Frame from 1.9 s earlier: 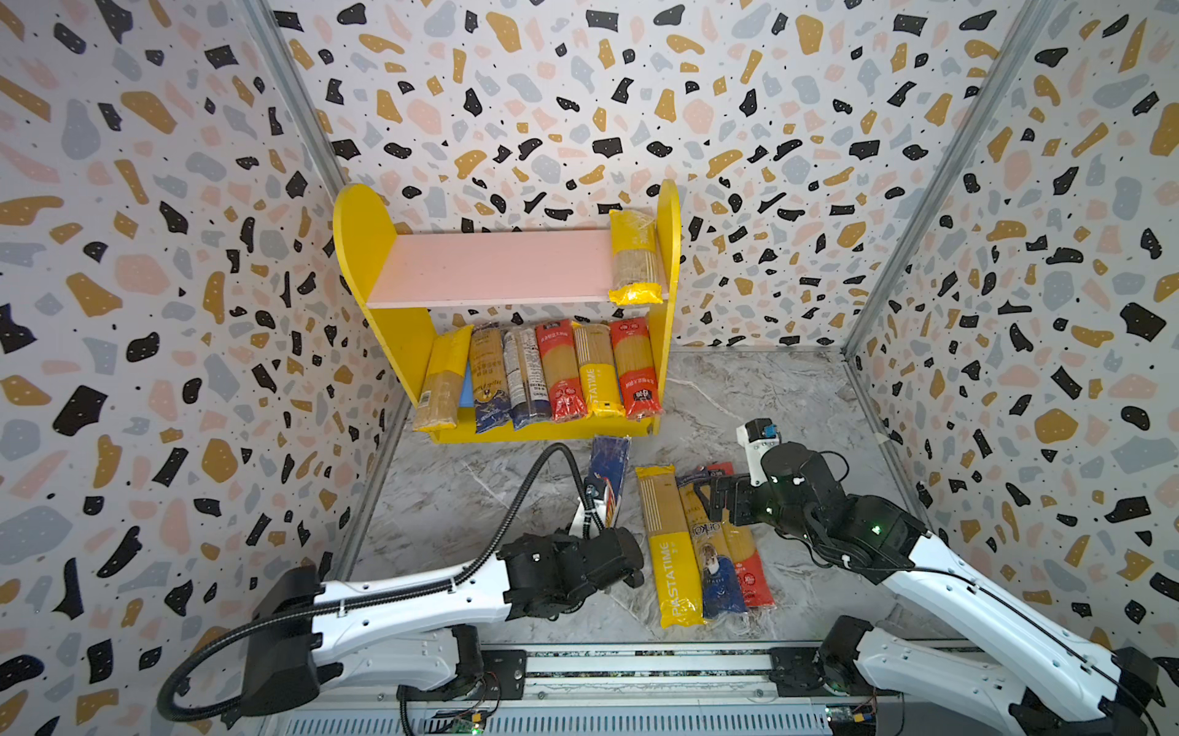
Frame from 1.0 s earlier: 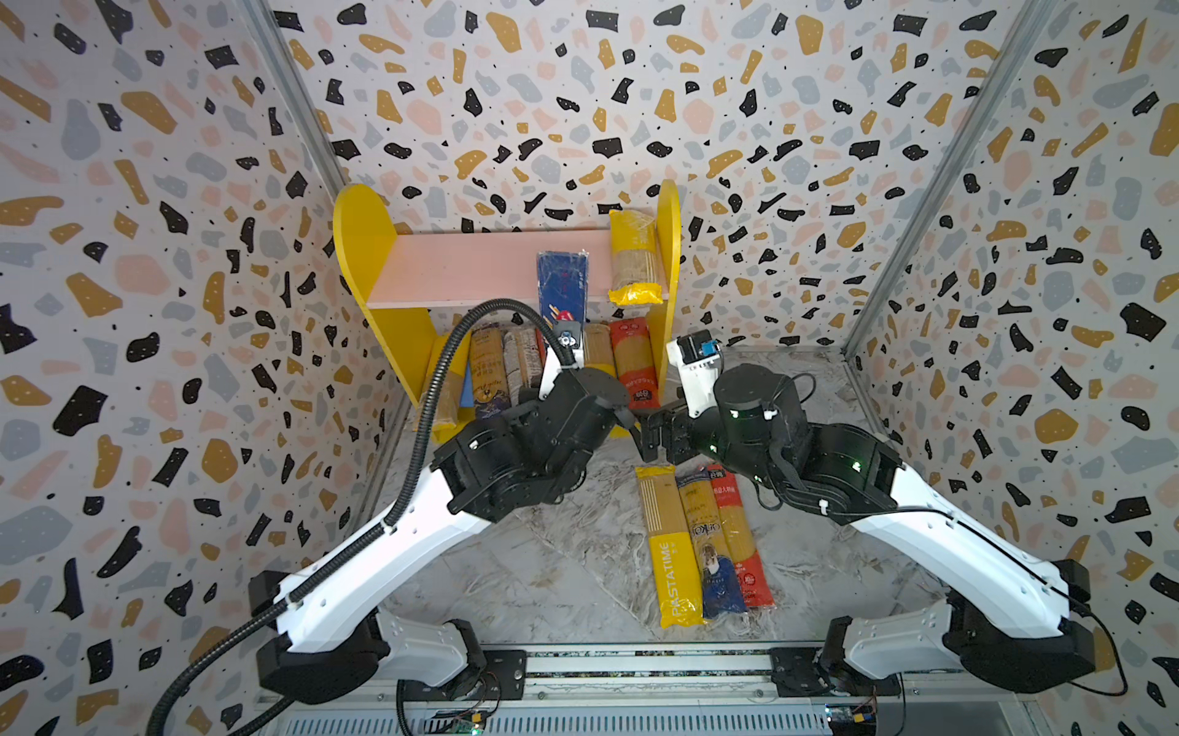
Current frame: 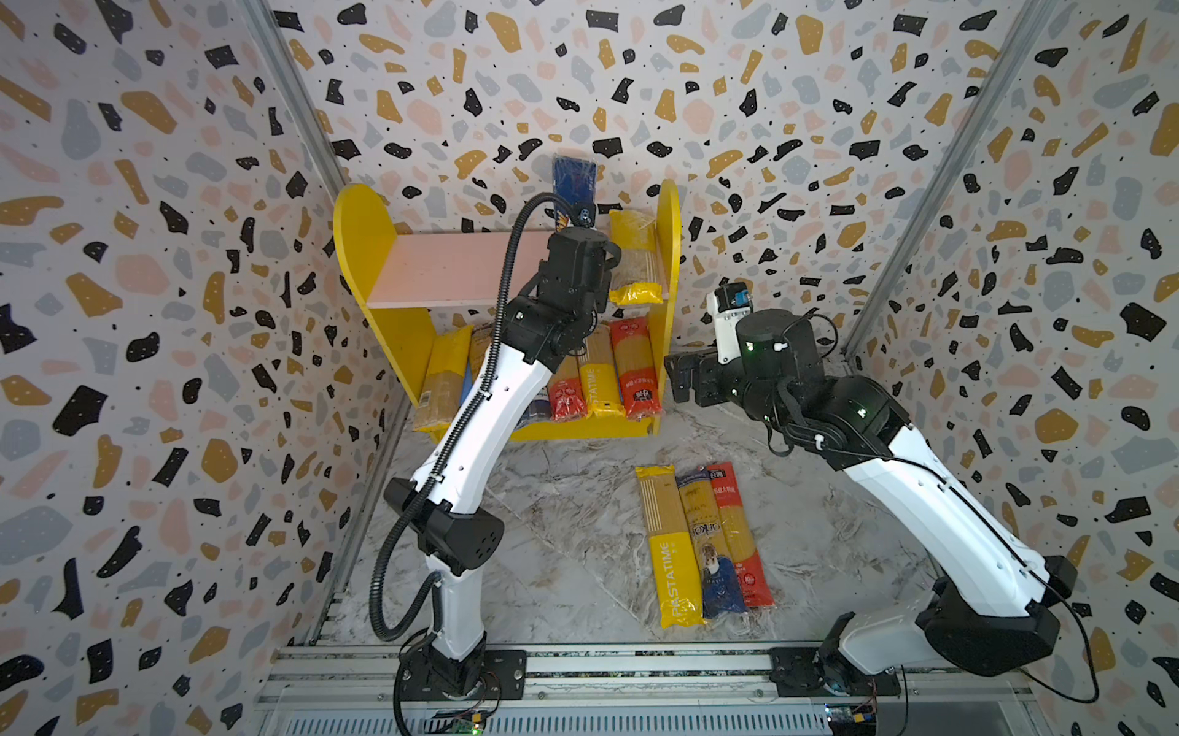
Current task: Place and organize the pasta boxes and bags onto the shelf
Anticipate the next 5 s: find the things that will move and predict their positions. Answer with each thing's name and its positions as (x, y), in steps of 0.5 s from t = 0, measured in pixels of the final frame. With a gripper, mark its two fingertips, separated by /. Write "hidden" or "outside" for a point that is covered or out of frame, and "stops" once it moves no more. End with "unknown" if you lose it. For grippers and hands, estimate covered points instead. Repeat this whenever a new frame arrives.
dark blue Barilla pasta bag: (575, 230) (575, 230) (575, 253) (573, 263) stops
red spaghetti bag: (737, 534) (737, 534) (737, 534) (737, 534) (737, 534) (737, 534) (737, 534) (739, 533) (752, 530) (764, 528) (764, 528)
robot's left gripper: (566, 264)/(584, 266) (564, 250)/(584, 252) (557, 227)/(597, 226) (538, 262)/(589, 259) (558, 413)/(603, 413) (623, 514)/(666, 522) (681, 546)/(722, 557) (699, 552)/(739, 563) (713, 553)/(743, 561) (717, 555)/(732, 558) (680, 547)/(693, 552)
robot's right gripper: (667, 360)/(722, 350) (684, 361)/(737, 354) (697, 367)/(750, 362) (707, 380)/(759, 376) (727, 415)/(778, 411) (742, 443)/(794, 441) (758, 450)/(812, 452) (758, 455)/(812, 457) (761, 461)/(814, 463) (753, 463)/(804, 465) (738, 460)/(788, 460)

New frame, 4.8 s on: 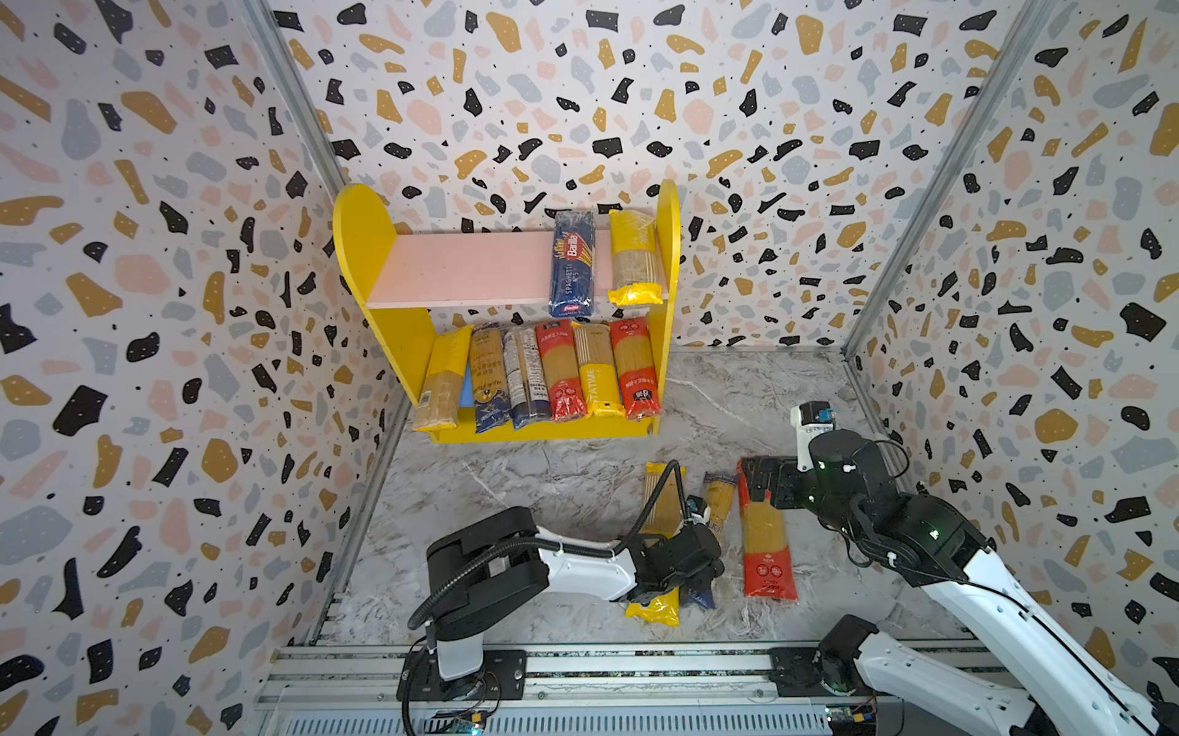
blue and clear spaghetti bag: (707, 539) (678, 525) (646, 518) (643, 516) (650, 512) (657, 507) (656, 511) (612, 479) (558, 439) (504, 399) (508, 320)
robot's left gripper: (698, 552)/(711, 556) (665, 534)/(676, 539) (628, 522)/(638, 525) (628, 529)/(638, 533) (638, 524)/(656, 530) (646, 521)/(660, 526) (652, 520)/(660, 523) (612, 521)/(621, 525) (555, 484)/(565, 486) (497, 446)/(509, 446) (491, 381)/(505, 381)
robot's right gripper: (743, 462)/(794, 462) (731, 459)/(780, 458) (721, 454)/(769, 453) (720, 454)/(769, 453) (722, 454)/(771, 453) (723, 454)/(772, 452) (726, 454)/(775, 452) (720, 456)/(767, 453) (673, 456)/(717, 440) (669, 442)/(714, 424) (672, 430)/(718, 411)

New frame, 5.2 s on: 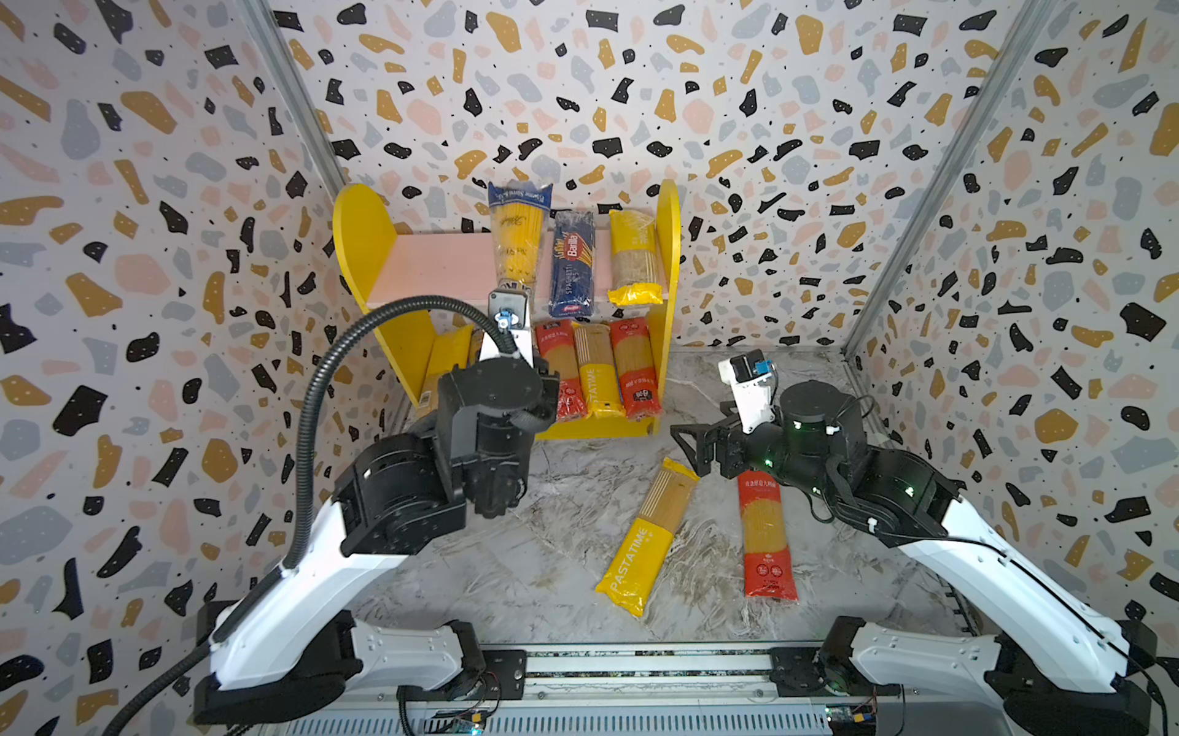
blue and clear spaghetti bag: (516, 280) (483, 217) (510, 239) (517, 262) stops
yellow spaghetti bag: (648, 535) (648, 535) (648, 535) (648, 535) (648, 535) (648, 535) (648, 535) (652, 535) (654, 535) (662, 530) (655, 503)
robot's left gripper: (506, 337)/(521, 337) (483, 260)/(496, 260) (504, 266)/(514, 265) (482, 240)/(525, 237) (468, 282)/(514, 277) (495, 403)/(540, 399) (570, 505)/(618, 516) (608, 530)/(653, 547) (627, 543)/(670, 562) (642, 542)/(671, 555) (664, 539)/(670, 542)
robot's right gripper: (672, 429)/(718, 409) (680, 410)/(727, 392) (685, 397)/(732, 385) (682, 396)/(728, 385) (688, 394)/(732, 384) (703, 427)/(746, 417) (718, 467)/(760, 459) (722, 473)/(765, 465) (724, 476)/(768, 469) (718, 477)/(762, 469) (715, 479)/(757, 470)

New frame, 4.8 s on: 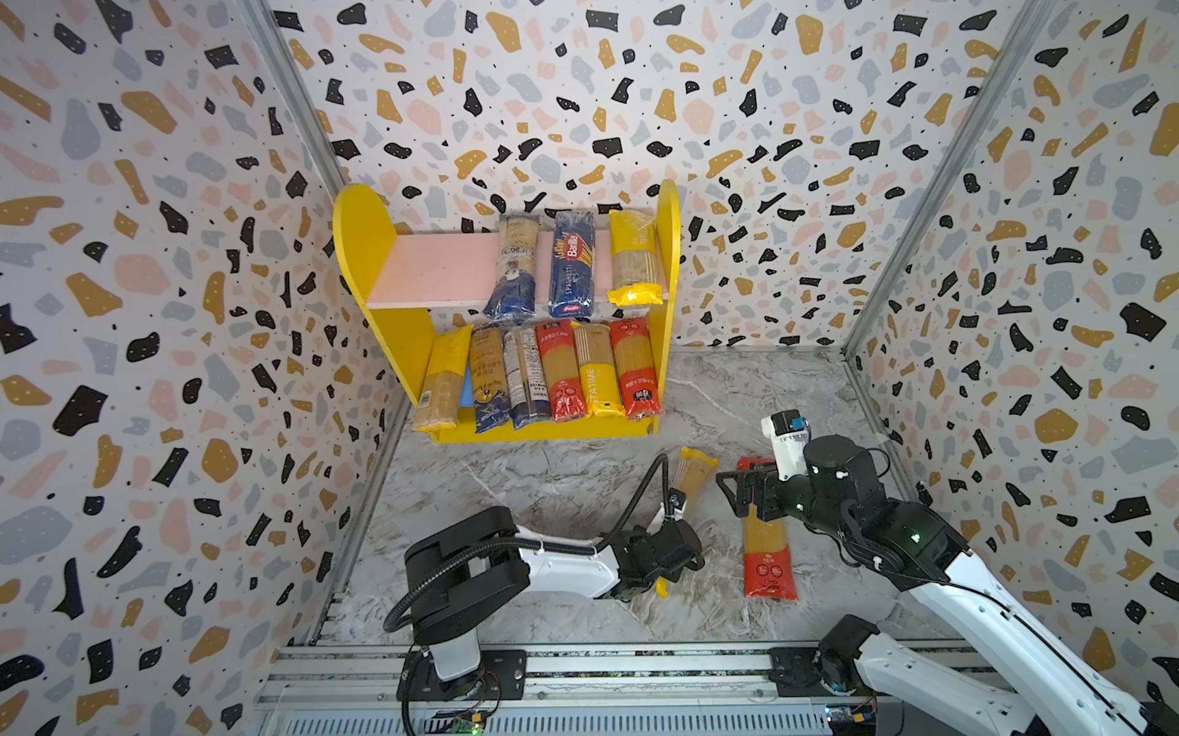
yellow spaghetti bag: (672, 521) (629, 477) (586, 433) (529, 357) (483, 277) (436, 220) (438, 234) (450, 235) (466, 265) stops
robot's left gripper: (667, 539)/(673, 542) (629, 548)/(636, 552) (578, 482)/(587, 484) (524, 412)/(535, 413) (481, 349)/(493, 349) (439, 262)/(450, 262) (441, 266)/(450, 266) (454, 265)/(462, 265) (434, 239)/(472, 238) (407, 238)/(454, 234) (425, 284)/(472, 277)
robot's right gripper: (717, 478)/(761, 469) (706, 481)/(746, 470) (649, 482)/(688, 456) (585, 435)/(630, 399) (562, 405)/(610, 366) (554, 364)/(602, 330) (554, 351)/(599, 321) (550, 364)/(593, 334) (558, 372)/(601, 342) (580, 378)/(624, 348) (652, 409)/(700, 386)

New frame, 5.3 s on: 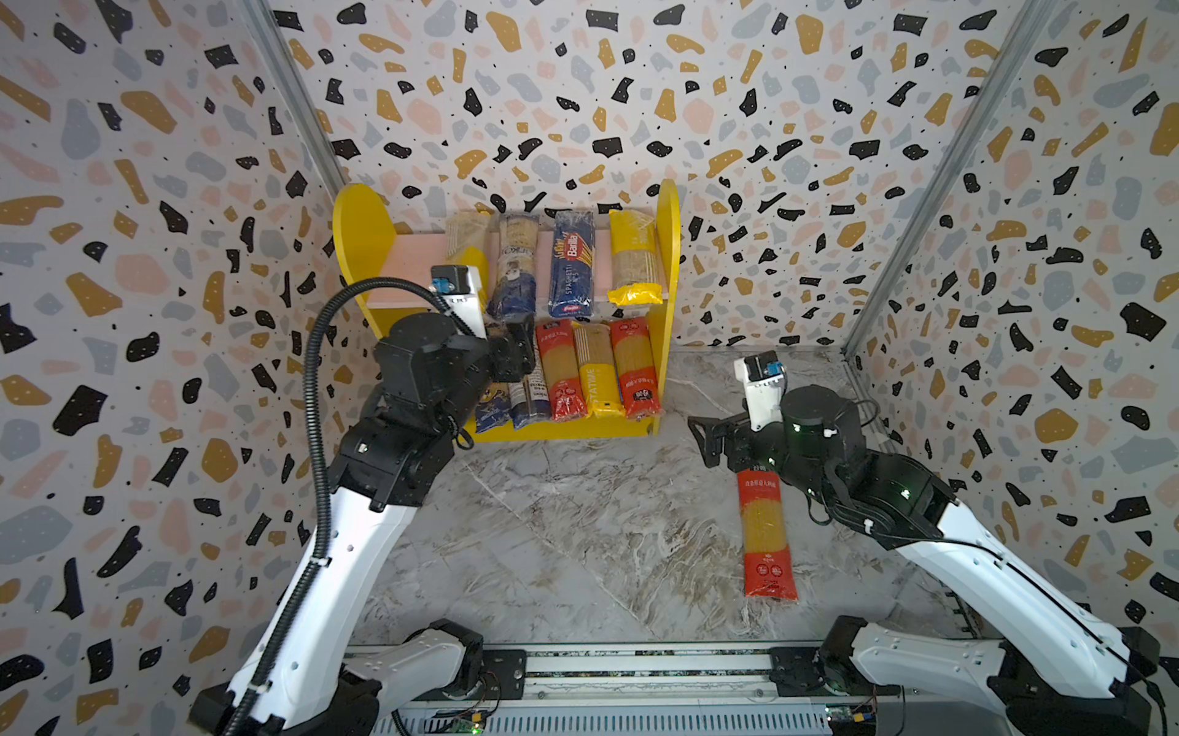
red spaghetti bag: (764, 528) (764, 528) (764, 528) (764, 528) (764, 528) (766, 528) (771, 524) (745, 524) (698, 530) (674, 488) (602, 424)
robot's left gripper: (485, 319)/(529, 317) (591, 429)/(631, 438) (651, 487)/(701, 501) (699, 505)/(749, 519) (749, 525)/(799, 543) (747, 535)/(793, 554) (766, 536)/(783, 543) (735, 543)/(749, 549) (687, 538)/(698, 546) (656, 508)/(668, 515) (588, 455)/(602, 460)
robot's right gripper: (689, 421)/(739, 405) (735, 434)/(790, 430) (768, 438)/(827, 443) (793, 435)/(853, 448) (820, 438)/(876, 458) (816, 436)/(871, 455) (813, 435)/(867, 453) (798, 432)/(849, 448) (787, 424)/(836, 438) (761, 421)/(810, 430) (755, 412)/(805, 421)

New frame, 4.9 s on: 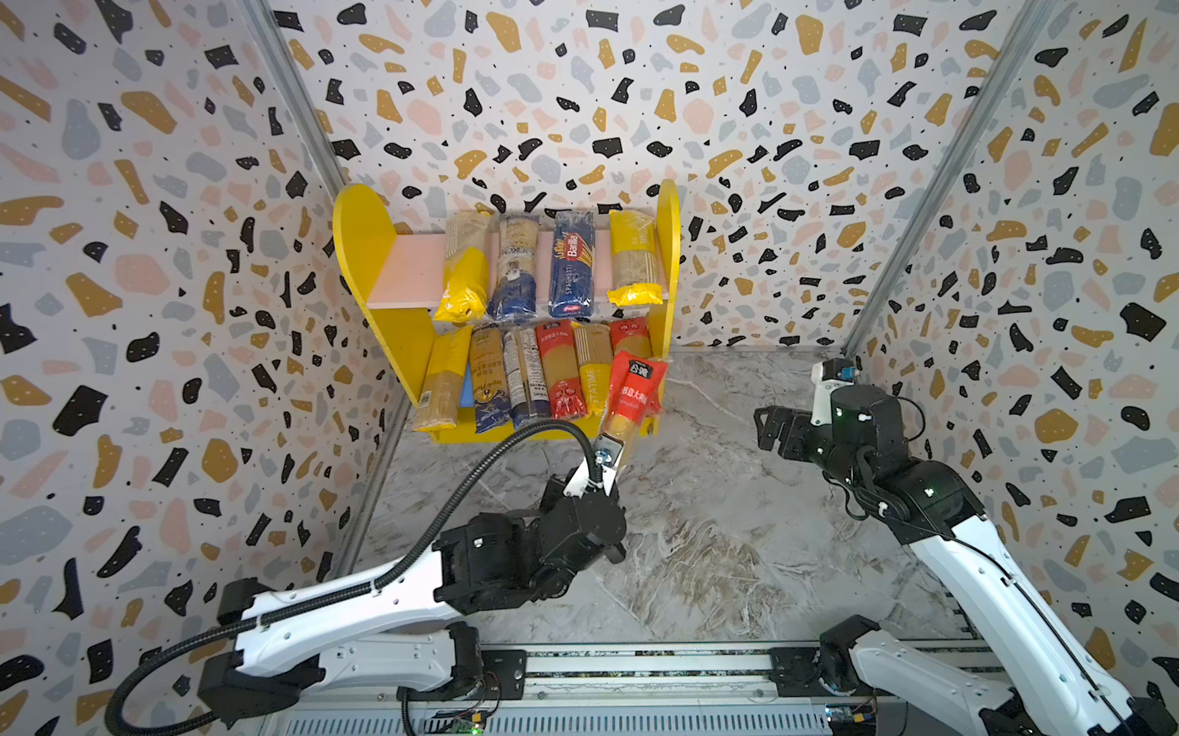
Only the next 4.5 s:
red spaghetti bag: (613, 434) (531, 359) (462, 276) (409, 208) (406, 208) (412, 219) (414, 224) (411, 223) (422, 261) (424, 267)
robot's left gripper: (597, 464)/(610, 470) (522, 400)/(538, 402) (462, 330)/(481, 329) (413, 246)/(430, 245) (382, 243)/(397, 243) (411, 250)/(425, 251) (407, 251)/(420, 252) (403, 251)/(417, 252) (392, 249)/(427, 252) (363, 239)/(433, 242)
robot's right gripper: (756, 413)/(805, 422) (753, 408)/(802, 416) (751, 401)/(801, 409) (749, 395)/(798, 402) (739, 381)/(789, 386) (738, 380)/(788, 386) (734, 378)/(782, 384) (734, 378)/(782, 384) (742, 377)/(791, 383) (749, 380)/(798, 387)

